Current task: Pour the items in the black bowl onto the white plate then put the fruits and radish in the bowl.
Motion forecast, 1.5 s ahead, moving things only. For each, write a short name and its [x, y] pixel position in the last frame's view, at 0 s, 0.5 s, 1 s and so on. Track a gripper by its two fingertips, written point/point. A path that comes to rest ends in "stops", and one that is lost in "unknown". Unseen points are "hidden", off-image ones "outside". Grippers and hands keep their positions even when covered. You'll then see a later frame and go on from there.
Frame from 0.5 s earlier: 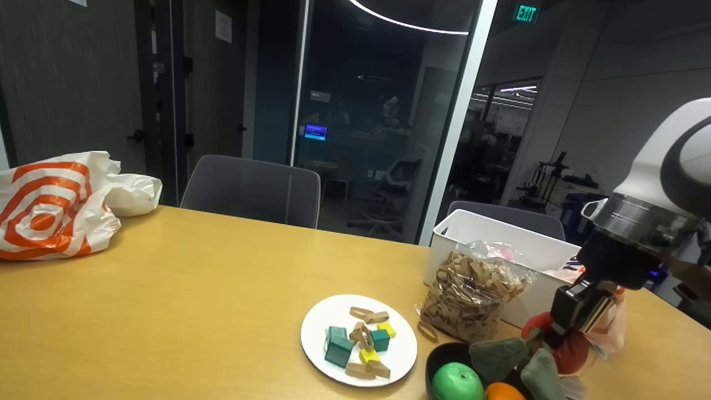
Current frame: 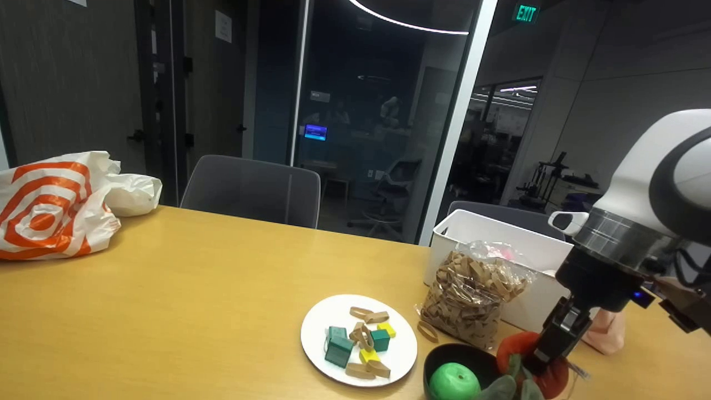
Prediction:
red plush radish with green leaves: [526, 373] [495, 369] [489, 372] [485, 372]
green apple: [455, 386] [441, 382] stops
gripper: [534, 366]/[532, 369] [499, 359]/[497, 364] [501, 353]/[491, 373] [522, 350]/[508, 374]

